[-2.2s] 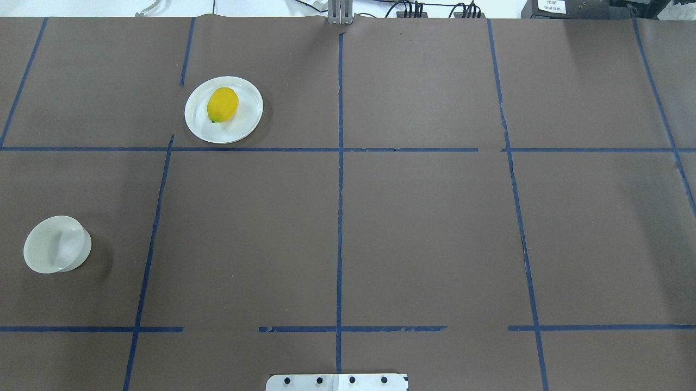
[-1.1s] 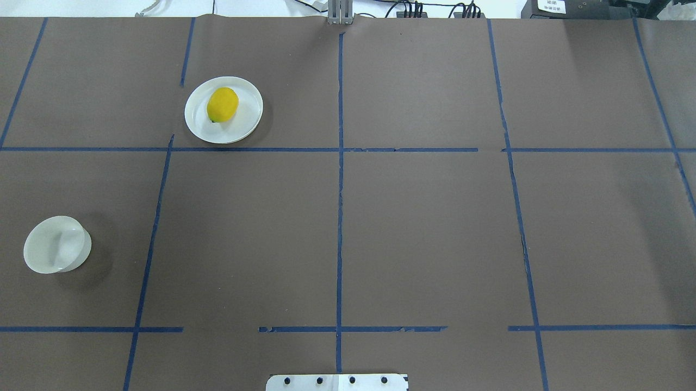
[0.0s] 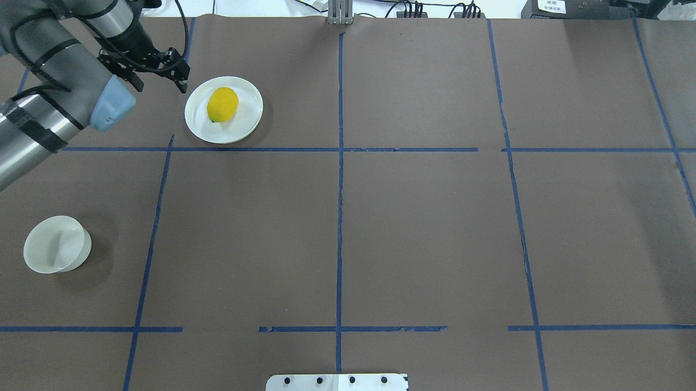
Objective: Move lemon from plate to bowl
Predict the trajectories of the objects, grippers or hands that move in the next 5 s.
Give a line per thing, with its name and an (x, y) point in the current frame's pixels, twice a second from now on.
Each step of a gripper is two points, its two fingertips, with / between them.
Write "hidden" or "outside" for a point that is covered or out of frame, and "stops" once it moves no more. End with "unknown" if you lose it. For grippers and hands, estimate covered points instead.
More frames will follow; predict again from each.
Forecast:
yellow lemon: (223, 104) (223, 104) (223, 104) (223, 104) (223, 104) (223, 104) (223, 105) (223, 104) (178, 121) (116, 145) (58, 172)
black robot gripper: (140, 90)/(184, 91) (180, 92)/(222, 93) (189, 98)/(230, 100) (198, 105)/(237, 106) (204, 113)/(241, 114) (206, 113)/(241, 114) (207, 112)/(241, 113) (207, 109)/(240, 112) (161, 125)/(196, 128) (98, 147)/(137, 151) (39, 174)/(82, 177)

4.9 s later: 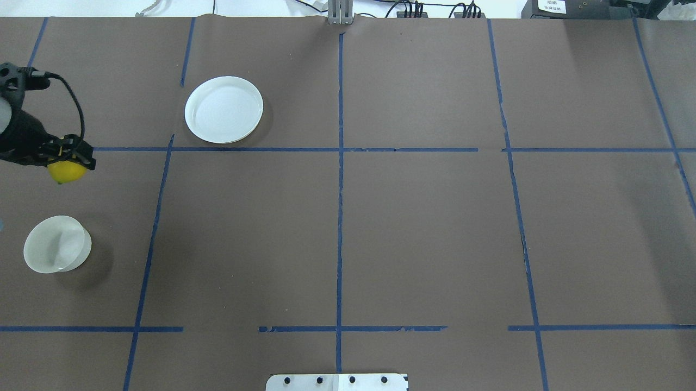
yellow lemon: (67, 164) (34, 202) (39, 233) (42, 240) (59, 246) (65, 241) stops
black robot gripper: (49, 165)/(90, 168) (12, 204)/(58, 206) (17, 235)/(63, 237) (15, 240)/(62, 242) (16, 241)/(69, 243) (14, 229)/(63, 231) (0, 182)/(32, 188) outside outside outside outside

